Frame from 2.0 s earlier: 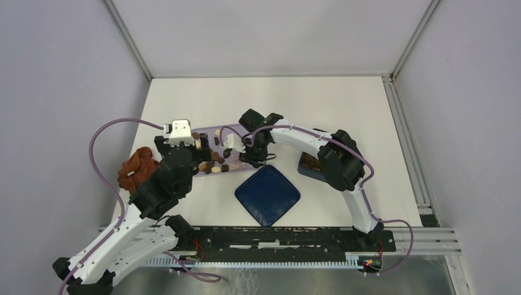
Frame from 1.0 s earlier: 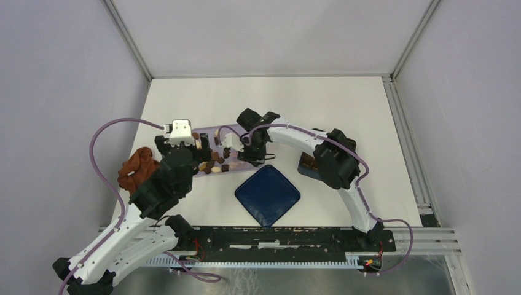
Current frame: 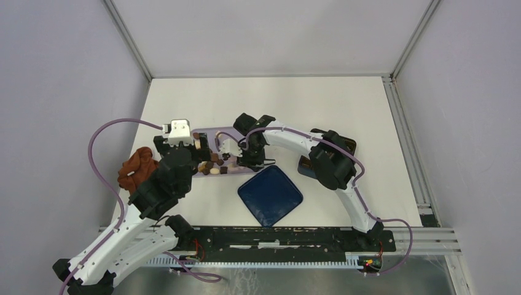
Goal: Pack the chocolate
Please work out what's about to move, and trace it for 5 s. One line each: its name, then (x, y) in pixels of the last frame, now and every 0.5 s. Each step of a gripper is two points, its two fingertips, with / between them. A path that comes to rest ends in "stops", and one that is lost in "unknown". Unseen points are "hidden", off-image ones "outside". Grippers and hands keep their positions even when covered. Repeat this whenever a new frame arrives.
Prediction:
pink-tipped tongs: (251, 163) (251, 164) (275, 132) (296, 136) (300, 137) (301, 139) (300, 140) (300, 141) (300, 143) stops
robot's left gripper: (176, 140)/(203, 138) (174, 140)/(202, 138) (199, 137)/(221, 135) (277, 146)/(292, 146) (276, 132)/(295, 123) (282, 128)/(294, 120) (286, 130)/(290, 125) (286, 132)/(290, 126) (286, 132)/(289, 126) (285, 132)/(288, 126) (277, 138)/(285, 122)
robot's right gripper: (255, 171)/(255, 162) (256, 170)/(256, 162) (268, 148)/(268, 140) (296, 147)/(297, 139) (295, 147)/(296, 139) (294, 148)/(295, 140) (293, 152)/(295, 140) (290, 156)/(292, 141) (289, 154)/(292, 141) stops

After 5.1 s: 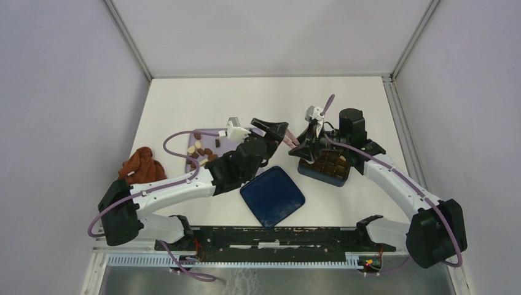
pink-tipped tongs: (300, 146) (299, 150) (297, 150) (296, 150) (297, 149) (297, 148) (294, 146) (287, 146) (274, 151) (260, 158) (252, 164)
robot's left gripper: (276, 138)/(286, 123) (284, 134)/(289, 129) (279, 137)/(284, 132) (281, 133)/(284, 128) (284, 132)/(287, 127) (284, 134)/(288, 124) (266, 138)/(278, 123) (246, 139)/(264, 130) (221, 141)/(243, 135) (178, 132)/(204, 126) (172, 140)/(198, 135)
robot's right gripper: (289, 152)/(291, 143) (289, 155)/(291, 147) (288, 157)/(291, 142) (288, 158)/(291, 142) (288, 156)/(290, 146) (289, 154)/(290, 148) (290, 154)/(291, 149) (290, 155)/(291, 148) (282, 161)/(283, 154) (263, 163)/(263, 156) (257, 168)/(256, 161)

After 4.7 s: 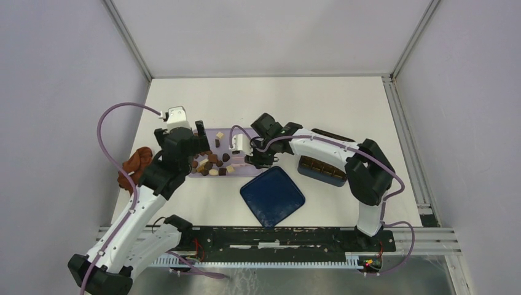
pink-tipped tongs: (254, 162) (251, 165) (249, 166) (247, 166) (249, 165) (257, 157) (299, 139) (329, 131) (338, 132) stops
caramel-coloured square chocolate: (230, 169) (230, 169) (230, 168) (230, 167) (231, 166) (237, 157) (280, 132) (311, 118) (321, 117) stops
robot's left gripper: (175, 140)/(201, 135) (171, 140)/(197, 135) (171, 140)/(196, 135) (171, 140)/(197, 135) (172, 140)/(197, 135) (172, 140)/(197, 135) (195, 138)/(219, 137) (273, 158)/(286, 160) (297, 150)/(305, 151) (302, 153)/(305, 154) (300, 151)/(300, 151)
robot's right gripper: (257, 166)/(257, 159) (257, 170)/(256, 162) (254, 170)/(253, 162) (252, 170)/(251, 164) (252, 170)/(252, 163) (259, 163)/(259, 156) (295, 144)/(297, 137) (331, 137)/(335, 132) (335, 139)/(339, 134) stops

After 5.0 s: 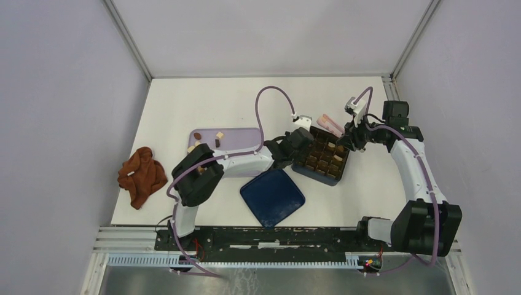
pink-tipped tongs: (341, 133) (342, 132) (342, 133) (342, 139) (338, 147) (331, 155) (328, 158) (327, 157) (327, 155) (311, 151) (272, 151)
caramel-coloured square chocolate: (323, 118) (322, 116) (323, 117) (323, 125) (318, 136) (311, 147) (307, 152) (307, 154) (306, 155) (306, 155) hidden
robot's left gripper: (299, 150)/(299, 150) (300, 142)/(300, 142) (301, 138)/(301, 138) (303, 146)/(303, 146) (298, 146)/(308, 148) (274, 142)/(290, 145) (246, 150)/(265, 153) (239, 154)/(259, 157) (241, 154)/(260, 157) (224, 139)/(244, 137) (188, 131)/(211, 128)
robot's right gripper: (337, 141)/(341, 136) (338, 138)/(342, 132) (340, 140)/(344, 134) (339, 148)/(343, 142) (337, 159)/(340, 154) (329, 164)/(332, 159) (325, 167)/(328, 162) (325, 165)/(328, 160) (324, 166)/(328, 160) (317, 153)/(320, 146) (269, 161)/(269, 154)

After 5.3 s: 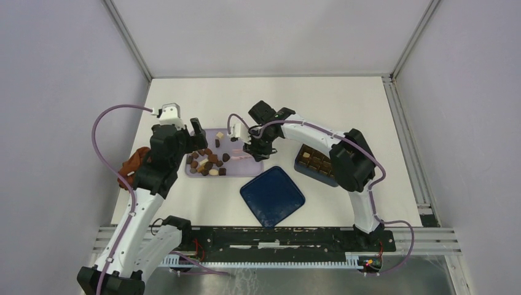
pink-tipped tongs: (254, 153) (248, 156) (245, 156) (244, 156) (244, 156) (247, 156) (251, 156) (257, 154) (268, 151) (299, 153) (329, 154)
dark chocolate piece: (225, 156) (225, 156) (225, 156) (225, 155) (225, 155) (228, 155) (232, 154) (236, 153) (246, 148) (277, 146) (308, 144)
robot's right gripper: (257, 160)/(257, 153) (252, 162)/(252, 155) (249, 161)/(249, 154) (247, 161)/(247, 153) (248, 162)/(248, 155) (251, 162)/(252, 155) (256, 162)/(256, 155) (260, 160)/(260, 153) (269, 155)/(270, 148) (300, 148)/(302, 142) (331, 157)/(335, 151)

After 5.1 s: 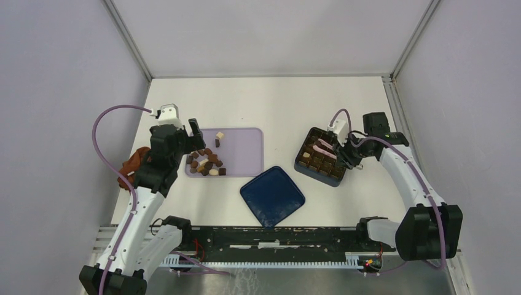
pink-tipped tongs: (337, 155) (338, 165) (338, 164) (337, 160) (323, 153) (283, 152) (253, 156) (245, 157) (242, 161) (237, 161) (236, 161)
dark chocolate piece: (317, 143) (318, 154) (317, 155) (317, 155) (317, 155) hidden (317, 155) hidden hidden hidden hidden
robot's right gripper: (336, 163)/(339, 157) (338, 172)/(341, 166) (337, 172)/(340, 166) (337, 172)/(340, 165) (330, 156)/(333, 150) (282, 159)/(282, 152) (254, 161)/(254, 154) (250, 162)/(250, 156) (248, 166)/(247, 159) stops

